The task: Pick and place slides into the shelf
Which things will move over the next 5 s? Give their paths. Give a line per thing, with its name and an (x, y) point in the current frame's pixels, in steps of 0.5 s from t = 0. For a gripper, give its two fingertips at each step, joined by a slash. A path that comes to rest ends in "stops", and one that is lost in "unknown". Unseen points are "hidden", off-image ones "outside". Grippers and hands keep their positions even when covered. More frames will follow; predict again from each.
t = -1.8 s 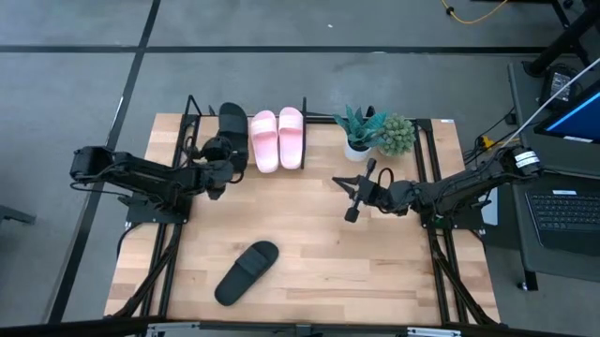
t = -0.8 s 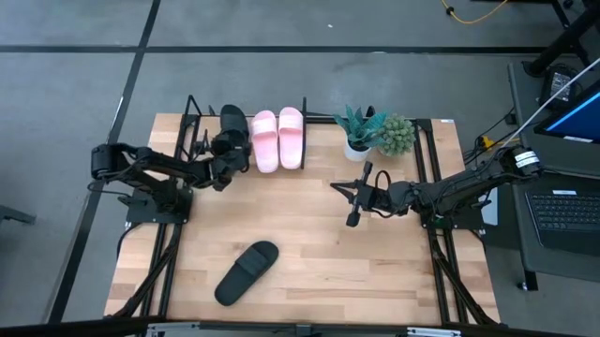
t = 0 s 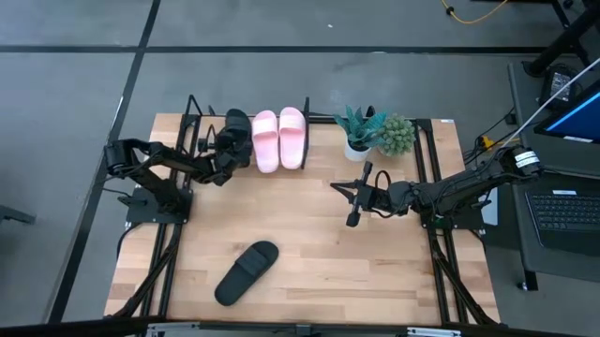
robot's left gripper: (229, 131)/(229, 131) (231, 132)/(233, 132) (228, 131)/(234, 132) (229, 128)/(237, 130) (228, 125)/(236, 127) (229, 127)/(235, 128) (233, 129)/(238, 131) (242, 137)/(246, 140) (247, 135)/(250, 140) (239, 133)/(242, 138) (237, 136)/(240, 141)

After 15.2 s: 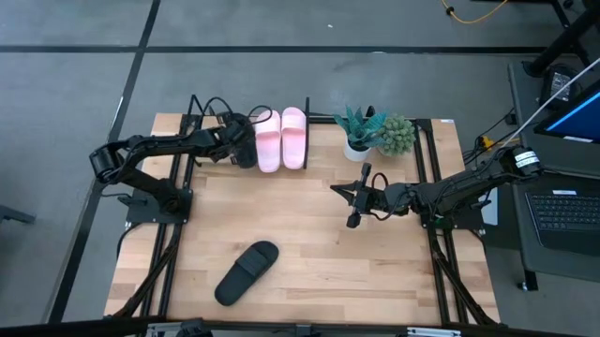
robot's left gripper: (238, 132)/(239, 133) (240, 129)/(240, 129) (240, 128)/(241, 131) (240, 126)/(242, 133) (244, 128)/(245, 135) (244, 127)/(247, 134) (245, 153)/(247, 161) (250, 183)/(250, 192) (243, 209)/(242, 217) (239, 231)/(237, 239) (236, 259)/(233, 267)
robot's right gripper: (331, 187)/(331, 187) (331, 187)/(331, 187) (331, 187)/(331, 187) (331, 187)/(331, 187) (331, 187)/(331, 187) (331, 187)/(331, 187) (331, 187)/(331, 186) (331, 187)/(331, 186) (326, 202)/(326, 201) (311, 221)/(311, 220) (310, 225)/(310, 224)

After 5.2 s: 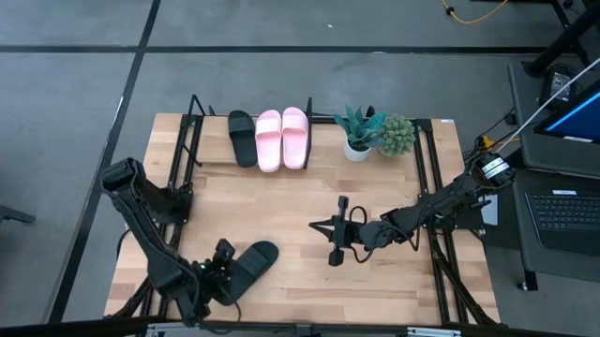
black slide sandal: (247, 272) (247, 272) (247, 272) (247, 272) (247, 272) (246, 272) (241, 259) (235, 225) (236, 185) (230, 156) (218, 146)
robot's left gripper: (239, 263)/(235, 270) (249, 266)/(246, 273) (252, 264)/(248, 271) (252, 263)/(249, 270) (251, 266)/(249, 269) (250, 266)/(250, 267) (245, 255)/(245, 255) (242, 220)/(242, 220) (241, 169)/(241, 169) (231, 136)/(231, 136) (224, 135)/(224, 135)

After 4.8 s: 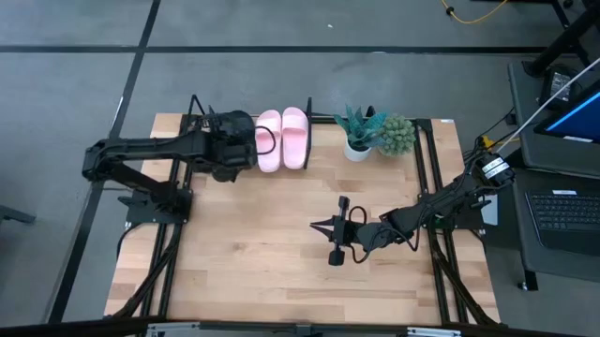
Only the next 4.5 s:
black slide sandal: (221, 149) (215, 142) stops
robot's left gripper: (223, 135)/(223, 135) (216, 131)/(216, 131) (213, 125)/(213, 125) (216, 127)/(216, 127) (212, 124)/(212, 124) (206, 122)/(206, 122) (210, 127)/(210, 127) stops

